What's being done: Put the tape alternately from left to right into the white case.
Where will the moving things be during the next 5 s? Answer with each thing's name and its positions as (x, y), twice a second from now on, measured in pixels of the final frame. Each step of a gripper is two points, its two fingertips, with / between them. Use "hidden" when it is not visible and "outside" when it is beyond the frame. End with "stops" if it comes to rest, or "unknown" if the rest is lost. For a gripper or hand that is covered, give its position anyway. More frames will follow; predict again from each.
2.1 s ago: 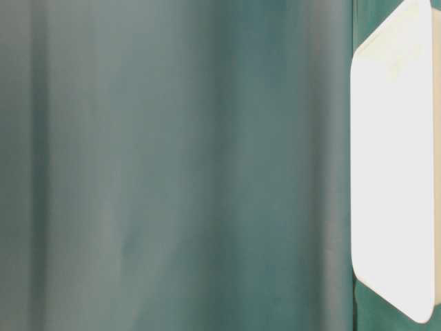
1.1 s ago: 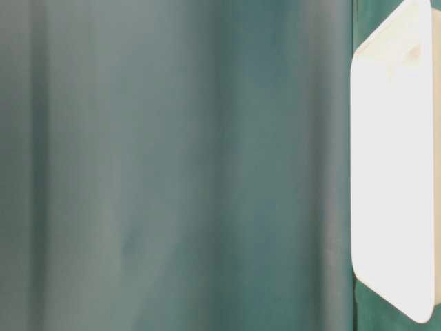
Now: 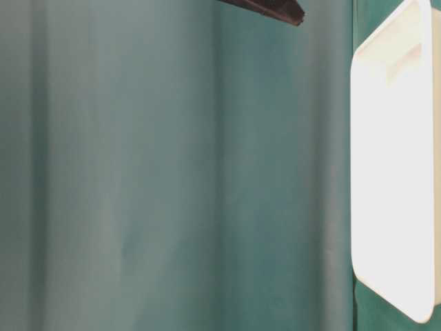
white tape roll: hidden hidden hidden hidden hidden hidden hidden hidden (404, 87) (379, 90) (386, 80)
right gripper: (300, 21)/(303, 14) (319, 17)/(323, 10) (384, 29)/(396, 0) (408, 40)/(415, 19) (432, 51)/(434, 37) (440, 61)/(440, 53) (440, 66)/(440, 60) (439, 69)/(440, 66) (424, 85)/(432, 83) (399, 92)/(406, 92) (405, 86)/(411, 84)

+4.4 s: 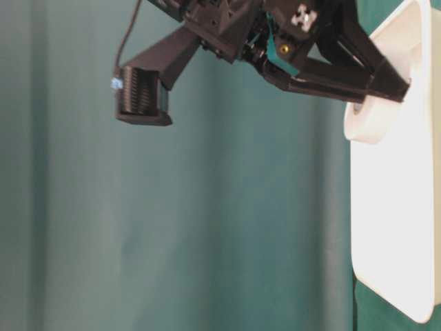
white tape roll: (378, 92) (385, 82) (392, 73) (406, 73) (418, 75) stops
right gripper: (398, 94)/(405, 93) (404, 87)/(410, 86) (409, 80)/(415, 79) (414, 79)/(421, 78) (416, 81)/(424, 79) (390, 79)/(407, 77) (348, 72)/(372, 68) (350, 70)/(378, 54) (362, 64)/(394, 40) (367, 62)/(400, 35) (368, 63)/(402, 37)

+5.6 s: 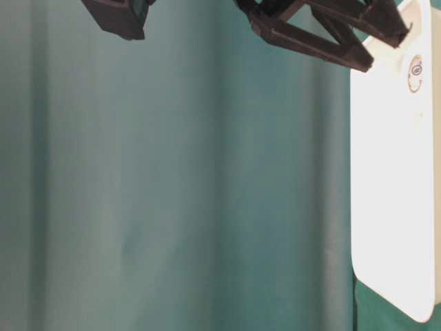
blue tape roll: hidden hidden hidden hidden hidden hidden (382, 330) (362, 289) (364, 225) (384, 179) (400, 170)
right gripper: (370, 66)/(404, 39) (374, 65)/(408, 39) (377, 65)/(411, 38) (378, 65)/(412, 38) (378, 65)/(412, 38) (378, 65)/(412, 38) (378, 65)/(412, 38) (378, 65)/(412, 38) (382, 65)/(417, 39) (387, 66)/(423, 39) (388, 66)/(424, 39)
left gripper: outside outside outside outside outside outside outside (339, 268)/(345, 270) (352, 223)/(358, 225) (373, 179)/(380, 179) (391, 171)/(397, 170)

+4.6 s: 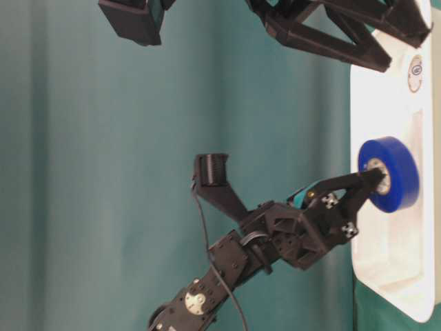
blue tape roll: (389, 174) (403, 169) (417, 167) stops
right gripper: (388, 66)/(424, 39) (388, 66)/(424, 39) (388, 66)/(424, 39) (388, 66)/(424, 39) (388, 66)/(424, 39) (388, 66)/(424, 39) (394, 65)/(431, 39) (414, 72)/(440, 44) (440, 93)/(440, 58) (440, 107)/(440, 79) (440, 120)/(440, 101)
left gripper: (378, 175)/(384, 174) (395, 170)/(401, 168) (393, 169)/(408, 165) (360, 195)/(382, 196) (341, 234)/(372, 244) (363, 284)/(397, 294) (379, 319)/(416, 320) outside outside outside outside

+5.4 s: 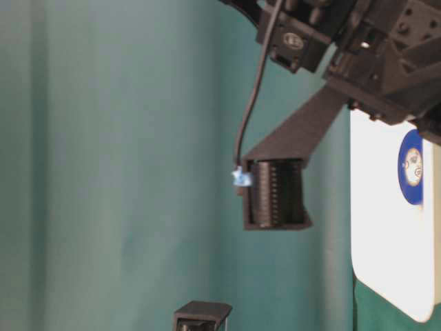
red tape roll: hidden hidden hidden hidden (400, 91) (367, 97) (340, 97) (354, 99) (380, 90) (388, 91) (392, 92)
right gripper: (440, 131)/(440, 117) (440, 133)/(440, 123) (440, 128)/(440, 123) (440, 114)/(440, 110) (404, 99)/(408, 95) (352, 97)/(359, 95) (330, 96)/(336, 95) (346, 94)/(351, 98) (371, 82)/(377, 88) (375, 77)/(383, 87) (372, 80)/(380, 90)

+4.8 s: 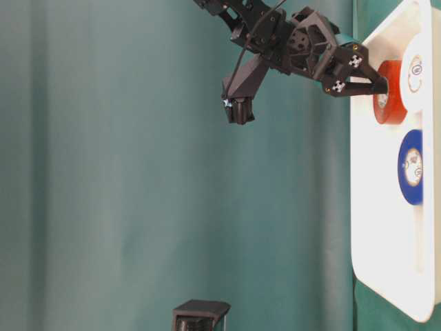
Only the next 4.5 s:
right gripper: (378, 74)/(387, 87) (363, 87)/(371, 94) (348, 100)/(360, 102) (357, 103)/(389, 101) (391, 94)/(432, 77) (407, 85)/(440, 63) (407, 85)/(440, 63) (407, 85)/(440, 63) (410, 85)/(440, 63) (414, 84)/(440, 62)

